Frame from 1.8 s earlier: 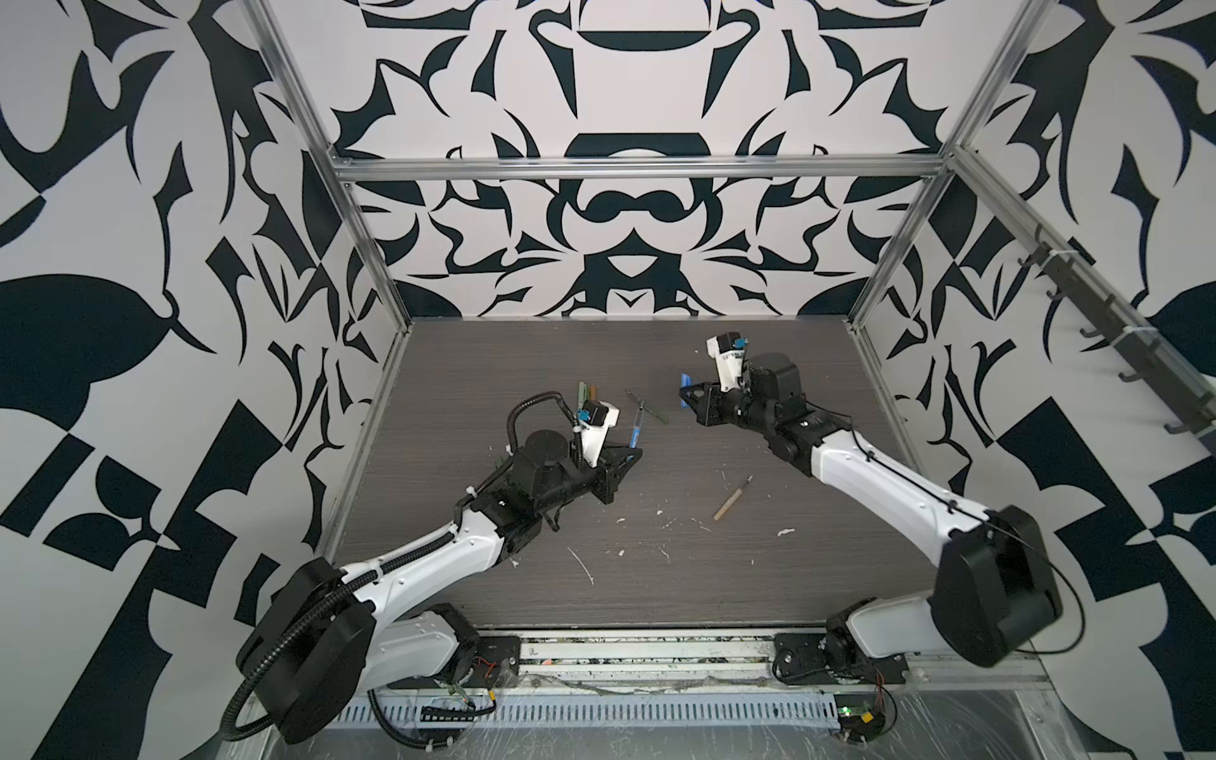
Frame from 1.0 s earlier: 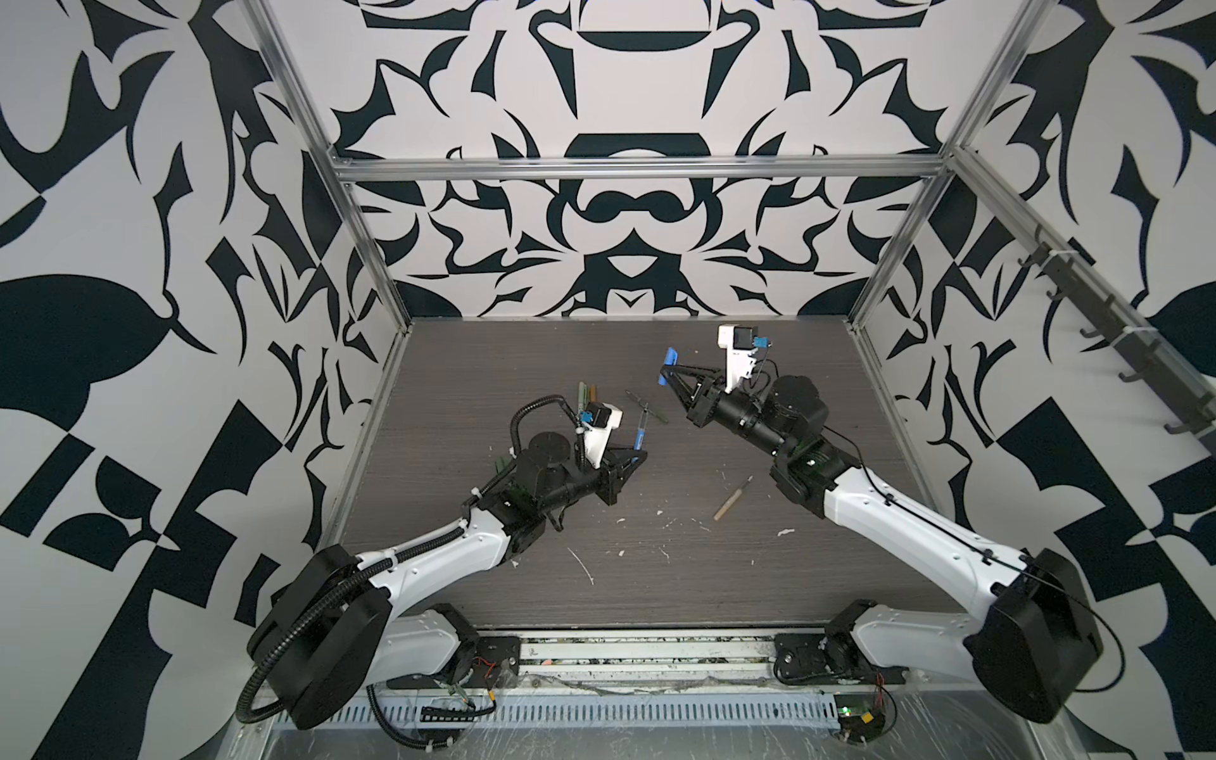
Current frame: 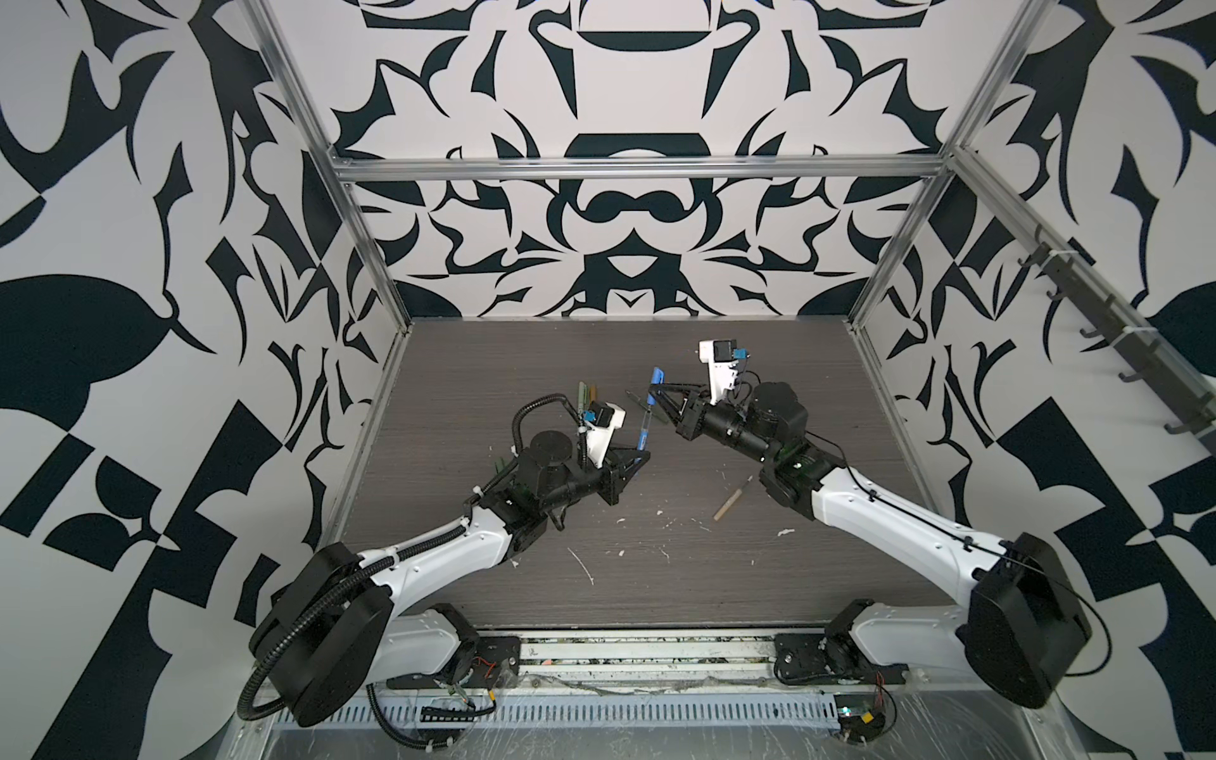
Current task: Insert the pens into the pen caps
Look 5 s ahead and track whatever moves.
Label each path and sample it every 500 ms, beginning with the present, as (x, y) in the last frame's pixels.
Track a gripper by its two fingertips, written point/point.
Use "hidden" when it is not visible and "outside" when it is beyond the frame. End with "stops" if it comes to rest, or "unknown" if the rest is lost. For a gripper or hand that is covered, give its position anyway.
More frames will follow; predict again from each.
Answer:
blue pen: (642, 435) (644, 435) (649, 426) (656, 412) (651, 402) (637, 396) (638, 395) (646, 385) (647, 387) (645, 393) (644, 397)
blue pen cap: (654, 388) (654, 394) (655, 397) (662, 385) (657, 377) (642, 375) stops
robot's left gripper: (646, 453)/(650, 456) (646, 452)/(650, 455) (651, 442)/(655, 445) (658, 421)/(661, 423) (648, 393)/(651, 396) (639, 407)/(643, 410) (642, 410)/(646, 413) (647, 396)/(651, 399) (656, 395)/(660, 398) (649, 397)/(652, 399) (645, 399)/(648, 401)
robot's right gripper: (651, 388)/(653, 387) (649, 397)/(651, 397) (650, 402)/(652, 401) (656, 389)/(658, 388) (656, 409)/(664, 404) (644, 354)/(659, 345) (628, 361)/(631, 359) (633, 356)/(637, 354) (643, 360)/(646, 358) (638, 365)/(641, 363) (631, 371)/(635, 369)

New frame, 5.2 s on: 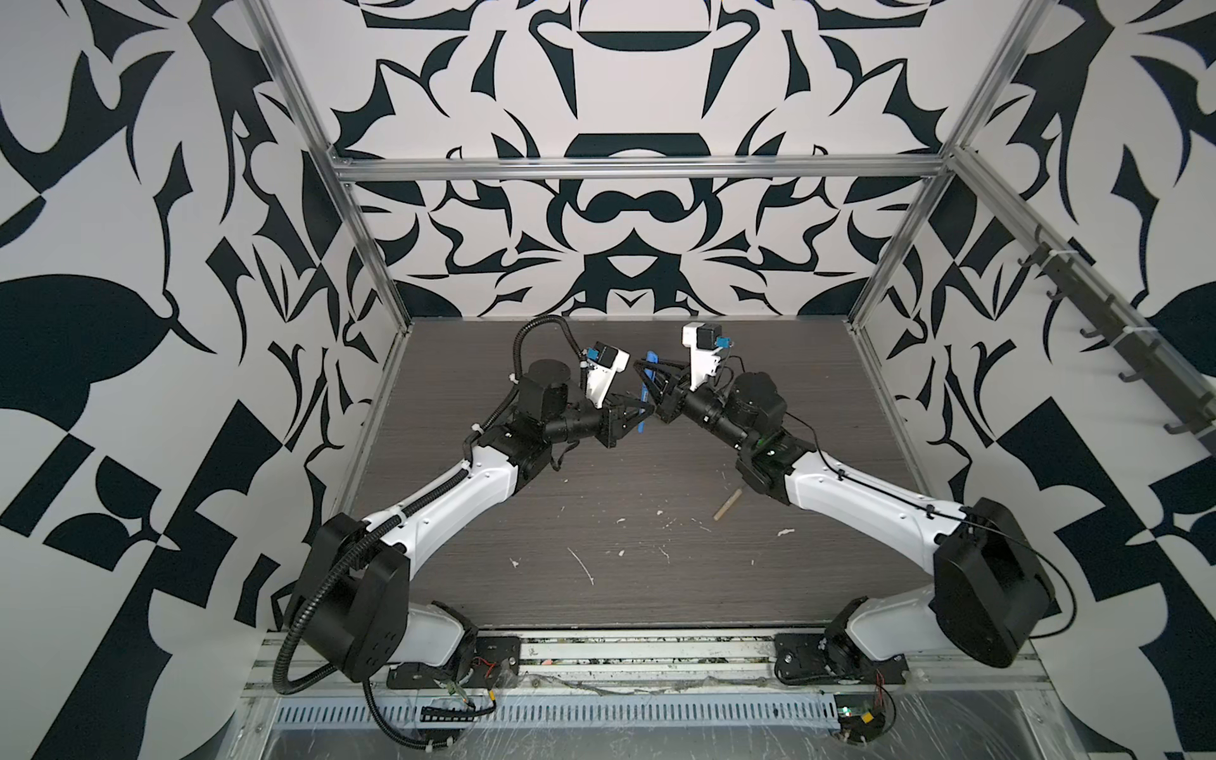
blue pen: (644, 399) (636, 389) (624, 383) (612, 376) (604, 377) (608, 403) (578, 411) (566, 414) (568, 414) hidden hidden
blue pen cap: (648, 370) (642, 361) (627, 356) (612, 351) (600, 348) hidden hidden hidden (568, 397) hidden hidden
robot's left gripper: (646, 400)/(649, 402) (638, 394)/(641, 397) (603, 352)/(607, 354) (602, 352)/(606, 355) (607, 394)/(611, 393) (607, 410)/(611, 409) (562, 418)/(566, 417) (561, 418)/(570, 417) (555, 412)/(570, 411) (571, 429)/(591, 428) (600, 431)/(619, 430)
robot's right gripper: (633, 373)/(637, 371) (626, 363)/(629, 360) (617, 428)/(625, 421) (670, 422)/(679, 417) (709, 410)/(719, 411) (713, 423)/(723, 425) (712, 429)/(722, 431) (715, 429)/(725, 431) (733, 444)/(744, 447) (736, 475)/(749, 479) (740, 489)/(751, 493)

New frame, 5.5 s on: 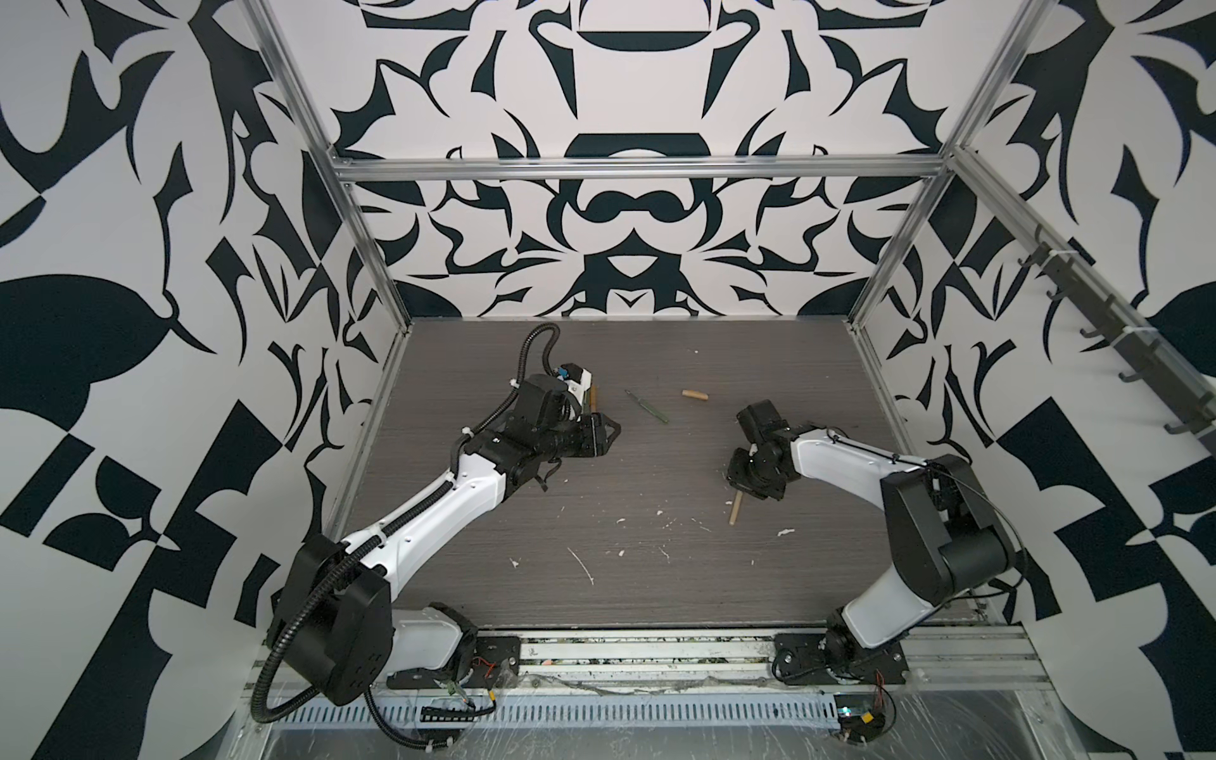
tan pen: (737, 500) (724, 477) (685, 440) (669, 428) (659, 425) (637, 432) (617, 442) (611, 451) (611, 451) (616, 448) (622, 446)
robot's left gripper: (602, 431)/(621, 430) (615, 451)/(631, 454) (644, 443)/(659, 449) (664, 443)/(677, 449) (671, 440)/(673, 441) (653, 439)/(656, 440) (623, 455)/(626, 457) (617, 465)/(621, 467) stops
robot's right gripper: (738, 487)/(744, 489) (729, 475)/(733, 477) (685, 417)/(688, 417) (663, 409)/(666, 409) (662, 410)/(665, 410) (680, 403)/(693, 404) (708, 389)/(726, 394) (697, 374)/(715, 376) (685, 393)/(704, 391) (696, 416)/(716, 412) (702, 418)/(715, 415)

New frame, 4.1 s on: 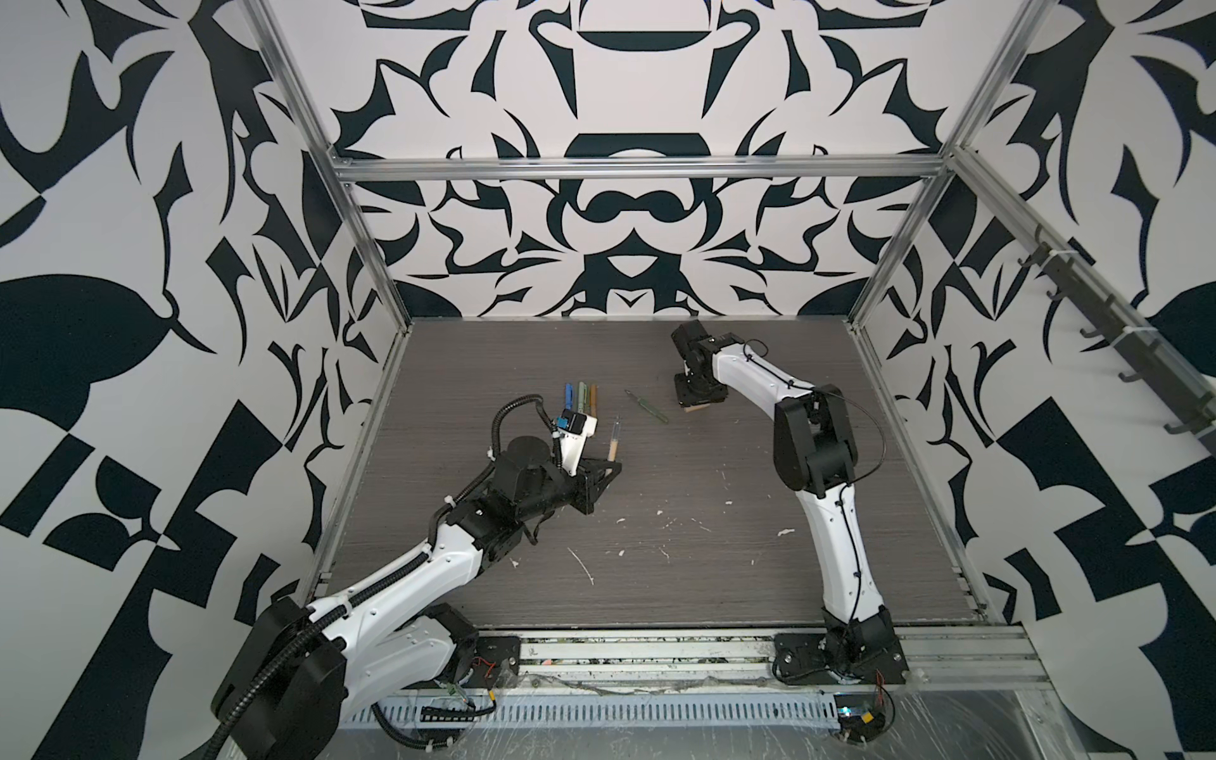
tan pen: (612, 450) (617, 448) (623, 446) (626, 446) (627, 446) (627, 446) (627, 446) (627, 445) (631, 440) (640, 437) (641, 438)
tan pen cap: (695, 407) (700, 411) (705, 416) (706, 418) (705, 418) (705, 416) (697, 415) (692, 413) (682, 395) (666, 380) (660, 383)
robot's left gripper: (617, 466)/(621, 468) (622, 466)/(626, 468) (627, 463)/(631, 465) (630, 463)/(634, 465) (630, 464)/(634, 466) (630, 464)/(634, 466) (630, 464)/(634, 466) (630, 463)/(633, 465) (634, 454)/(638, 456) (645, 454)/(648, 456) (646, 455)/(649, 457)
robot's right gripper: (687, 401)/(707, 397) (699, 420)/(719, 415) (705, 412)/(716, 411) (706, 409)/(718, 412) (704, 414)/(711, 416) (700, 413)/(705, 415) (690, 412)/(697, 413) (689, 413)/(694, 414) (678, 385)/(682, 386) (670, 364)/(673, 364) (655, 373)/(658, 373)

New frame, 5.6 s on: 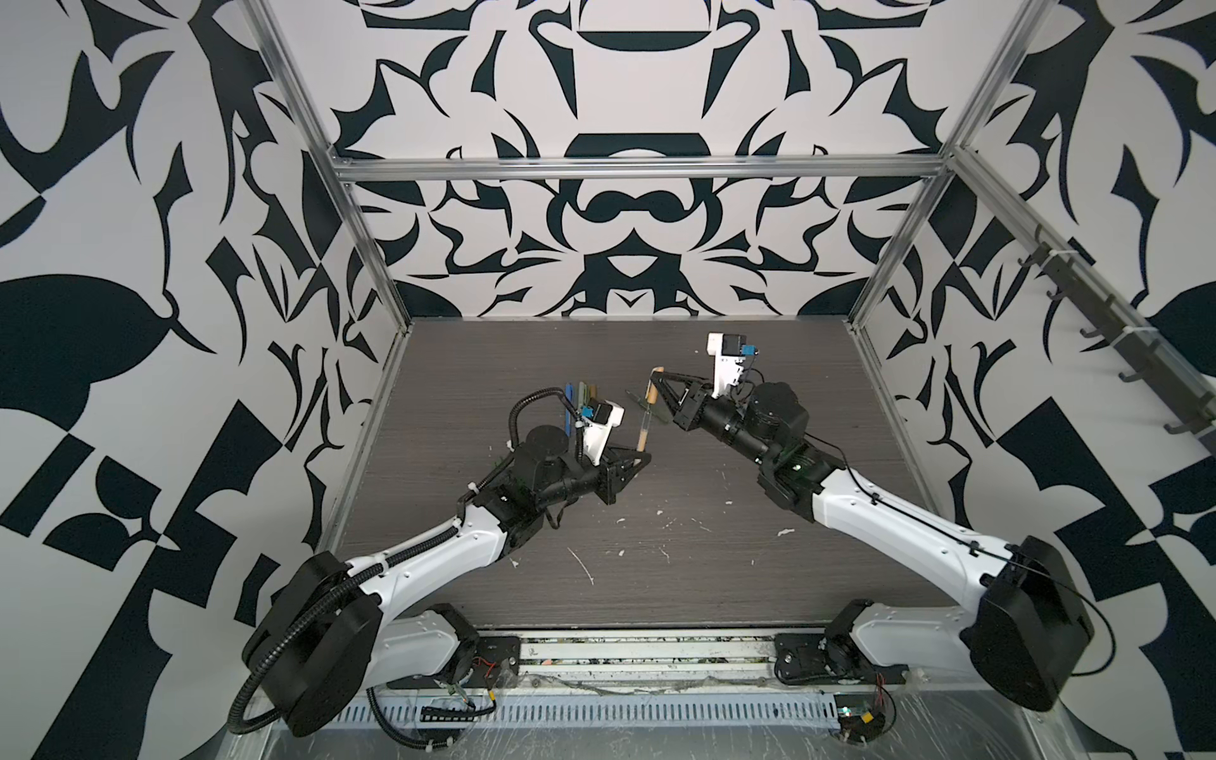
tan pen: (642, 439) (642, 439) (647, 422) (652, 406) (652, 400) (650, 410) (650, 415) (654, 413) (658, 409) (663, 405) (644, 394)
robot's left gripper: (647, 456)/(651, 458) (647, 455)/(650, 458) (647, 450)/(650, 453) (657, 436)/(660, 439) (656, 420)/(660, 422) (654, 430)/(657, 433) (656, 430)/(659, 434) (655, 430)/(659, 433) (661, 416)/(665, 419) stops
robot's right gripper: (653, 376)/(656, 376) (649, 383)/(652, 383) (646, 390)/(649, 390) (656, 389)/(659, 388) (651, 413)/(660, 408) (665, 365)/(677, 360) (654, 373)/(658, 371) (651, 374)/(654, 372) (657, 366)/(660, 364) (665, 368)/(668, 367) (669, 369)/(673, 368)

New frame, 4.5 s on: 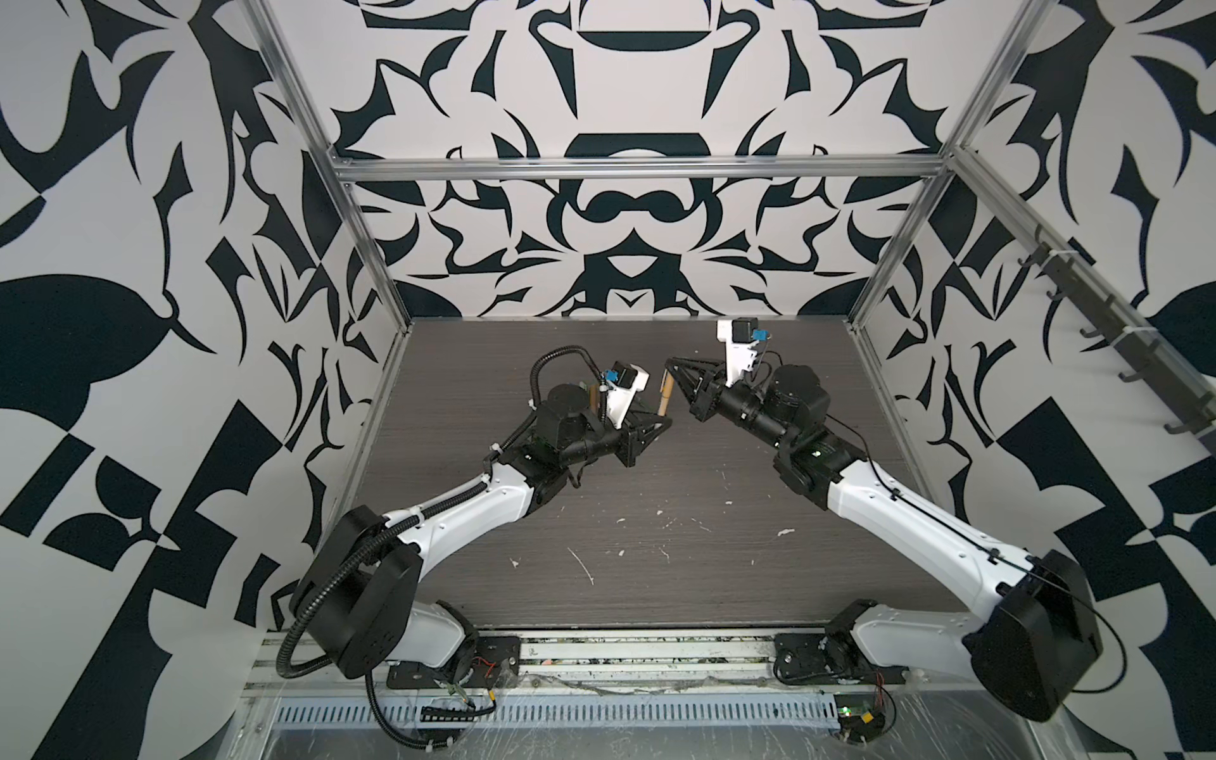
tan pen: (663, 405) (644, 394) (633, 388) hidden hidden (562, 414) stops
tan pen cap: (669, 380) (646, 370) (633, 365) hidden hidden (566, 397) stops
robot's left gripper: (666, 414)/(669, 417) (669, 418)/(672, 421) (628, 431)/(631, 432) (573, 389)/(577, 388) (560, 411)/(566, 410) (558, 421)/(565, 420) (552, 412)/(566, 410) (507, 448)/(527, 442) (495, 472)/(519, 461) (486, 484)/(507, 474) (496, 472)/(509, 466)
robot's right gripper: (665, 368)/(668, 367) (669, 369)/(673, 368) (665, 361)/(676, 356) (696, 413)/(710, 413) (705, 419)/(718, 421) (707, 422)/(720, 424) (709, 422)/(722, 424) (701, 426)/(712, 428) (665, 411)/(679, 410) (656, 419)/(669, 417) (663, 422)/(675, 420)

